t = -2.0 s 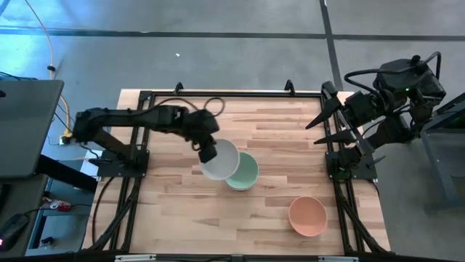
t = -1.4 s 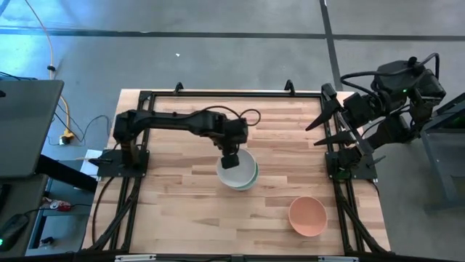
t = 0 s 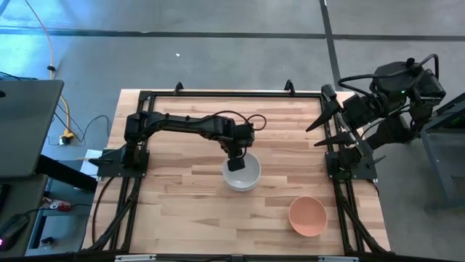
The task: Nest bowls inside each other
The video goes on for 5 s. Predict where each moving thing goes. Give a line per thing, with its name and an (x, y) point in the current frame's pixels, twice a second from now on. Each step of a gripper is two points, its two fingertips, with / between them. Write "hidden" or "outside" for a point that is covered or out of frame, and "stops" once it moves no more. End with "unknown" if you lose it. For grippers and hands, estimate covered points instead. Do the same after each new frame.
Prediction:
robot's left gripper: (239, 154)/(239, 154) (238, 149)/(239, 155) (233, 147)/(232, 155) (224, 141)/(221, 150) (203, 128)/(201, 139) (200, 125)/(199, 136) (199, 124)/(199, 135) (197, 127)/(198, 139) stops
robot's right gripper: (314, 145)/(307, 132) (314, 146)/(307, 133) (314, 143)/(310, 132) (324, 133)/(321, 122) (337, 137)/(335, 128) (326, 162)/(324, 156) (321, 173)/(319, 167) (317, 180)/(316, 173) (317, 195)/(317, 187) (313, 201)/(314, 194) (310, 201)/(313, 194)

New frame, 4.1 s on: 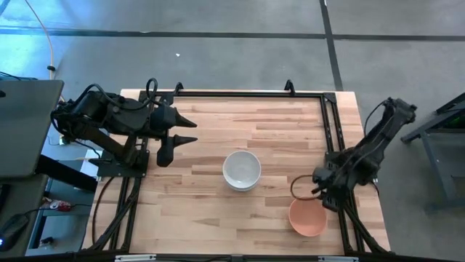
pink bowl: (308, 216) (308, 216) (308, 216) (307, 216) (303, 217) (294, 215) (277, 194) (259, 170) (250, 165) (246, 165) (243, 165)
robot's left gripper: (197, 126)/(197, 138) (197, 127)/(197, 139) (197, 128)/(197, 141) (197, 129)/(197, 142) (197, 129)/(197, 142) (196, 130)/(195, 142) (190, 132)/(189, 144) (181, 123)/(181, 135) (171, 121)/(172, 133) (168, 125)/(168, 136) (158, 120)/(159, 130)
robot's right gripper: (317, 198)/(318, 190) (312, 201)/(314, 193) (310, 201)/(312, 193) (310, 201)/(312, 194) (308, 200)/(309, 200) (300, 200)/(300, 200) (290, 185)/(290, 185) (273, 157)/(273, 157) (262, 153)/(262, 153) (256, 146)/(256, 146) (257, 151)/(257, 151)

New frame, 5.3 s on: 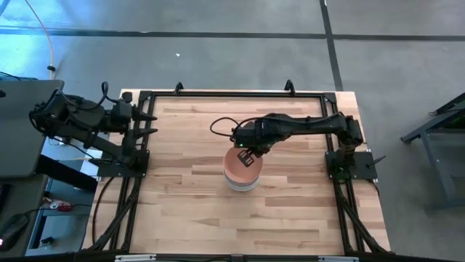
white bowl: (242, 170) (242, 170) (242, 170) (241, 171) (239, 172) (236, 174) stops
pink bowl: (243, 165) (242, 168) (243, 167) (241, 169) (239, 170) (236, 171) stops
robot's left gripper: (158, 120)/(159, 130) (158, 120)/(159, 130) (158, 120)/(159, 130) (159, 120)/(159, 130) (159, 120)/(159, 130) (159, 120)/(159, 130) (159, 121)/(159, 131) (159, 121)/(159, 131) (161, 116)/(162, 126) (159, 108)/(159, 121) (138, 90)/(138, 104)
robot's right gripper: (256, 150)/(256, 150) (255, 154)/(255, 154) (255, 153)/(255, 153) (252, 156)/(252, 156) (251, 154)/(251, 154) (247, 157)/(247, 157) (245, 161)/(245, 160) (244, 160)/(248, 154) (245, 153)/(247, 146) (267, 147)/(267, 138) (306, 125)/(306, 115)

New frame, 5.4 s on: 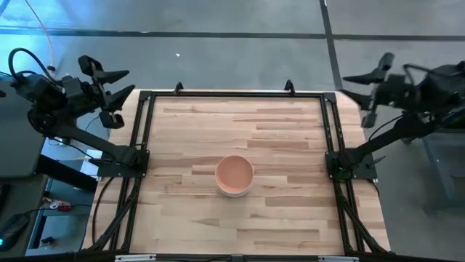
robot's left gripper: (131, 72)/(136, 85) (118, 75)/(122, 86) (119, 79)/(124, 87) (112, 80)/(117, 86) (112, 80)/(117, 86) (127, 100)/(128, 107) (143, 120)/(143, 129) (142, 110)/(145, 118) (136, 100)/(141, 107) (145, 113)/(147, 121) (157, 134)/(156, 142)
robot's right gripper: (336, 91)/(339, 81) (353, 94)/(355, 85) (344, 97)/(347, 91) (354, 93)/(358, 89) (365, 98)/(369, 94) (349, 120)/(351, 114) (332, 133)/(332, 128) (323, 136)/(323, 131) stops

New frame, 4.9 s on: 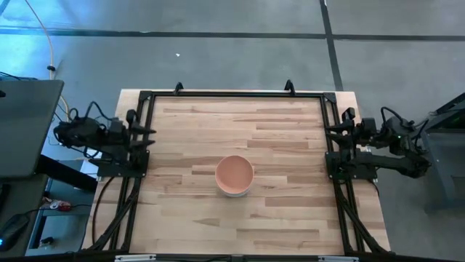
robot's left gripper: (156, 131)/(155, 140) (166, 140)/(164, 148) (169, 147)/(167, 156) (171, 154)/(169, 163) (169, 154)/(167, 163) (171, 147)/(170, 157) (180, 145)/(179, 154) stops

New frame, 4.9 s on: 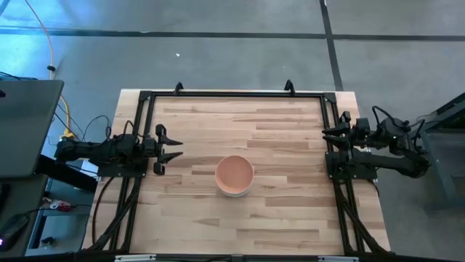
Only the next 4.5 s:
robot's right gripper: (321, 137)/(321, 132) (321, 141)/(321, 136) (306, 144)/(305, 139) (305, 148)/(303, 143) (308, 153)/(307, 147) (298, 154)/(297, 149) (294, 151)/(293, 147) (292, 156)/(291, 151) (293, 162)/(292, 157) (293, 160)/(292, 156)

